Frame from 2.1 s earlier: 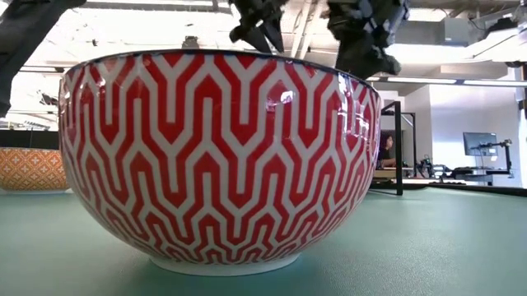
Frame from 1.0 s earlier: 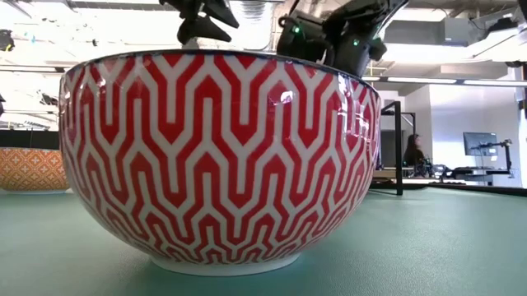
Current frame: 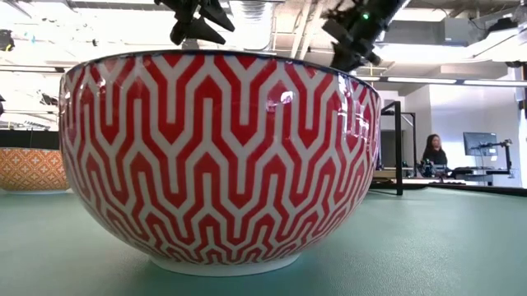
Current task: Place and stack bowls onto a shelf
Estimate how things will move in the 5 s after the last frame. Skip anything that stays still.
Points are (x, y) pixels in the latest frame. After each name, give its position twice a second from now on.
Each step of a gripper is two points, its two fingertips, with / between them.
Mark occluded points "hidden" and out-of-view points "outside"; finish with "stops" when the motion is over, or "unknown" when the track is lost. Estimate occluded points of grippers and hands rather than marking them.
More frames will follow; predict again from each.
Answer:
red and white patterned bowl: (220, 160) (220, 160) (220, 160) (220, 160) (220, 160) (220, 160) (220, 160) (220, 160) (220, 160) (260, 136) (281, 129)
robot's left gripper: (226, 41)/(234, 30) (228, 39)/(235, 27) (226, 41)/(234, 29) (214, 53)/(224, 43) (190, 77)/(200, 66) (222, 80)/(237, 43) (179, 72)/(184, 22) (157, 45)/outside (128, 33)/outside (146, 49)/outside (179, 63)/(180, 24)
robot's right gripper: (327, 83)/(327, 83) (349, 113)/(351, 114) (345, 106)/(356, 109) (308, 97)/(315, 102) (293, 60)/(297, 71) (311, 46)/(315, 59) (322, 26)/(330, 45) (376, 27)/(382, 64) (289, 100)/(312, 138) (320, 175)/(334, 197) (315, 179)/(316, 181)

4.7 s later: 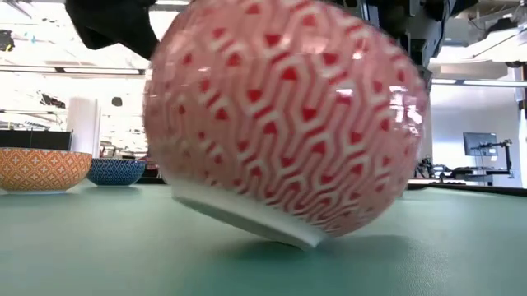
red and white patterned bowl: (287, 120) (277, 136) (304, 104) (277, 118) (250, 132) (246, 140) (247, 147) (249, 154) stops
robot's left gripper: (158, 52)/(150, 6) (189, 69)/(194, 33) (227, 88)/(242, 65) (244, 57)/(257, 40) (182, 82)/(196, 79) (159, 96)/(174, 96) (158, 102)/(172, 101) (149, 109)/(163, 109) (115, 141)/(133, 141) (117, 146)/(135, 146) (132, 147)/(149, 145)
robot's right gripper: (320, 182)/(330, 197) (303, 153)/(305, 155) (323, 101)/(325, 102) (295, 90)/(296, 90) (262, 123)/(263, 124) (264, 140)/(265, 140) (264, 141)/(268, 142) (255, 123)/(265, 127) (247, 97)/(257, 104) (245, 95)/(255, 103) (248, 88)/(257, 96)

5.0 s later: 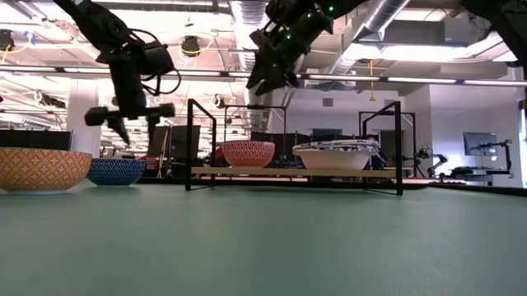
dark blue patterned bowl: (114, 172) (114, 172) (114, 172) (114, 172) (105, 170) (108, 152) (150, 106) (187, 62) (221, 52) (242, 59) (263, 62)
robot's left gripper: (132, 147)/(149, 145) (159, 134)/(168, 133) (134, 146)/(145, 145) (124, 150)/(135, 151) (108, 169)/(117, 170) (118, 162)/(119, 162) (152, 98)/(152, 98) (169, 66)/(169, 66) (200, 63)/(200, 63) (219, 59)/(219, 60) (239, 57)/(238, 57)
robot's right gripper: (248, 88)/(257, 96) (258, 61)/(265, 70) (260, 59)/(268, 68) (261, 61)/(269, 70) (260, 60)/(268, 69) (260, 59)/(268, 69) (260, 57)/(268, 67) (243, 20)/(249, 33) (236, 9)/(243, 24) (257, 49)/(265, 59) (270, 63)/(273, 67)

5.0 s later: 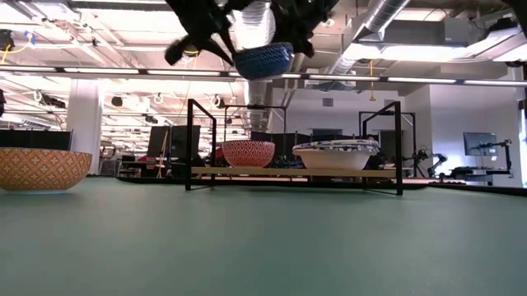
dark blue patterned bowl: (263, 62) (292, 83) (264, 107) (243, 129) (249, 142) stops
orange patterned bowl: (38, 170) (38, 170) (38, 170) (38, 170) (38, 170) (38, 170) (39, 170) (40, 170) (64, 154) (128, 101) (177, 57)
robot's left gripper: (239, 57)/(238, 57) (263, 49)/(263, 49) (241, 27)/(241, 27) (183, 38)/(187, 36) (165, 96)/(174, 87) (146, 121)/(157, 110) (74, 138)/(85, 133) (34, 167)/(43, 165) (41, 158)/(41, 158) (121, 94)/(121, 94) (159, 61)/(159, 61)
robot's right gripper: (270, 63)/(273, 67) (296, 85)/(297, 86) (272, 82)/(273, 82) (256, 131)/(257, 131) (260, 138)/(262, 139) (254, 132)/(262, 137) (251, 90)/(261, 100) (248, 89)/(258, 99) (244, 83)/(253, 95) (219, 47)/(224, 64) (207, 27)/(217, 37)

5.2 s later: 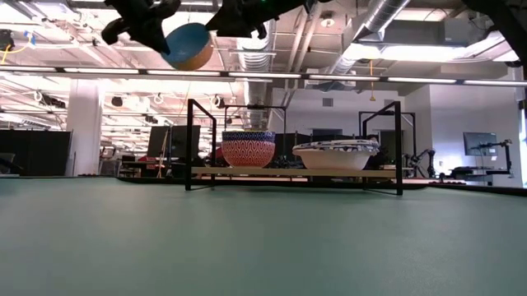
orange patterned bowl: (187, 47) (211, 66) (235, 85) (253, 104) (248, 120) (245, 129) (244, 126) stops
robot's left gripper: (169, 53)/(169, 53) (198, 41)/(198, 41) (208, 45)/(213, 41) (200, 34)/(208, 26) (197, 45)/(205, 37) (184, 57)/(193, 50) (154, 91)/(164, 85) (138, 85)/(146, 77) (79, 94)/(81, 84) (21, 115)/(18, 103) outside
robot's right gripper: (208, 27)/(218, 34) (227, 43)/(239, 45) (241, 52)/(244, 53) (263, 119)/(266, 121) (258, 135)/(262, 138) (241, 115)/(251, 126) (251, 110)/(261, 120) (255, 123)/(265, 131) (253, 100)/(262, 109) (260, 107)/(268, 115) (257, 101)/(265, 110)

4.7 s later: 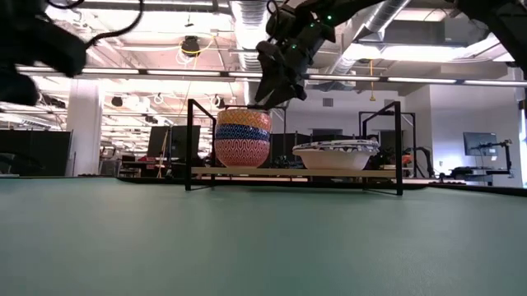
teal bowl with red interior: hidden hidden hidden hidden hidden hidden hidden hidden (223, 37) (242, 56) (248, 96)
robot's left gripper: outside outside outside outside outside outside (148, 56)/(148, 56) (192, 36)/(193, 36) (209, 22)/(209, 22) (228, 20)/(237, 16) (223, 23)/(232, 17)
robot's right gripper: (257, 101)/(265, 110) (256, 100)/(264, 109) (255, 100)/(264, 110) (255, 100)/(264, 109) (255, 100)/(264, 109) (252, 77)/(261, 88) (235, 29)/(243, 43) (226, 15)/(235, 22) (240, 35)/(246, 38) (255, 62)/(256, 63) (257, 98)/(259, 99)

